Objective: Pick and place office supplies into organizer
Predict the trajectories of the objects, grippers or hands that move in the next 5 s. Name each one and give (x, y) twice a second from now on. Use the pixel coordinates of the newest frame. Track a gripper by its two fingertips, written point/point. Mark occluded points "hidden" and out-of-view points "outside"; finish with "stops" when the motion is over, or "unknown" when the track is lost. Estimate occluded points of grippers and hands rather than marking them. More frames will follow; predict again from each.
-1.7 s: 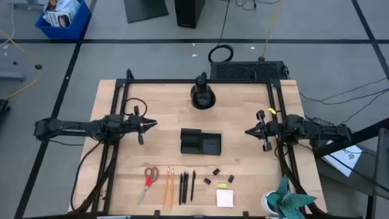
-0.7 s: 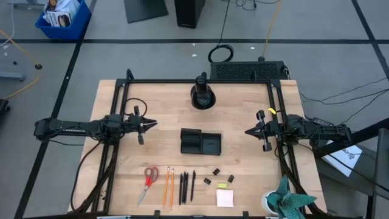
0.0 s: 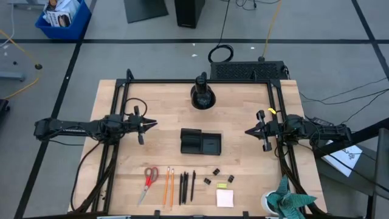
robot's right gripper: (245, 132)/(245, 132) (245, 132)/(245, 132) (245, 132)/(245, 132) (245, 132)/(245, 132) (245, 132)/(245, 132) (245, 132)/(245, 132) (245, 132)/(245, 132) (245, 132)/(245, 132) (245, 131)/(245, 130) (235, 146)/(234, 142) (219, 168)/(219, 162)

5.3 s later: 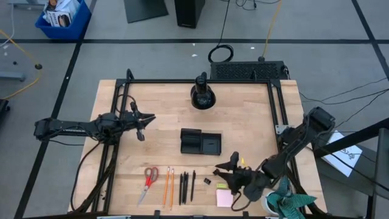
black binder clip: (216, 172) (216, 172) (216, 172) (216, 172) (217, 172) (209, 173) (196, 158) (193, 151) (192, 150) stops
robot's right gripper: (216, 172)/(217, 165) (216, 180)/(216, 173) (218, 178)/(217, 172) (218, 175)/(217, 169) (217, 175)/(217, 172) (210, 173)/(210, 173) (195, 153)/(195, 153) (192, 149)/(192, 149) (191, 145)/(191, 145) (193, 144)/(193, 144) (195, 144)/(195, 144)

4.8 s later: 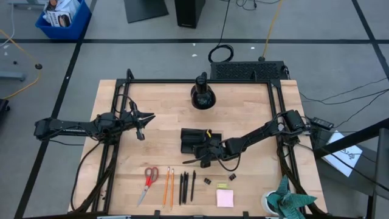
robot's right gripper: (194, 144)/(194, 144) (195, 144)/(195, 144) (195, 144)/(195, 144) (197, 145)/(197, 145) (197, 146)/(197, 146) (198, 146)/(198, 146) (198, 144)/(198, 144) (198, 145)/(198, 144) (200, 149)/(200, 147) (218, 166)/(218, 160) (232, 183)/(231, 176)

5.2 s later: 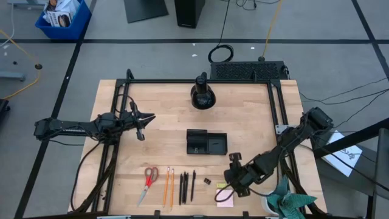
black binder clip: hidden (232, 177) (232, 177) (232, 178) hidden hidden hidden hidden hidden (202, 148) (202, 148)
robot's right gripper: (230, 181)/(228, 173) (231, 177)/(229, 171) (232, 178)/(230, 174) (232, 179)/(232, 178) (217, 173)/(217, 173) (199, 153)/(199, 153) (199, 146)/(199, 146) (200, 147)/(200, 146) (199, 146)/(199, 143) (201, 166)/(201, 163) (205, 188)/(204, 178)

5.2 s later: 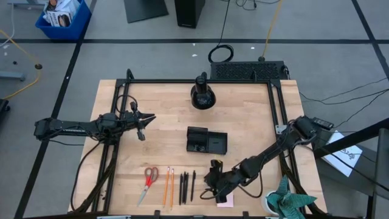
black binder clip: (207, 181) (207, 181) (207, 181) (206, 180) (204, 180) (196, 156) (197, 147) (198, 144) stops
robot's right gripper: (205, 190)/(204, 179) (205, 187)/(204, 179) (207, 184)/(206, 179) (205, 183)/(205, 179) (204, 181)/(204, 180) (192, 152)/(192, 152) (194, 142)/(194, 142) (199, 141)/(199, 141) (200, 142)/(200, 142) (198, 144)/(198, 140) (195, 149)/(196, 142)

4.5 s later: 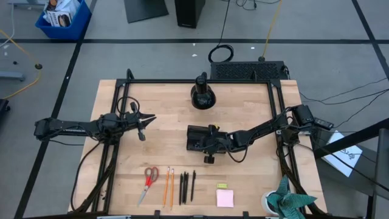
yellow eraser: (222, 186) (222, 186) (222, 186) (222, 186) (222, 186) (222, 186) (220, 184) (214, 177) (213, 175) hidden hidden
robot's right gripper: (198, 144)/(198, 140) (195, 149)/(196, 142) (207, 180)/(205, 171) (215, 191)/(214, 183) (219, 190)/(218, 182) (223, 188)/(222, 182) (223, 188)/(222, 183) (212, 180)/(212, 179) (211, 182)/(210, 181) (213, 180)/(209, 172) (213, 177)/(210, 171)

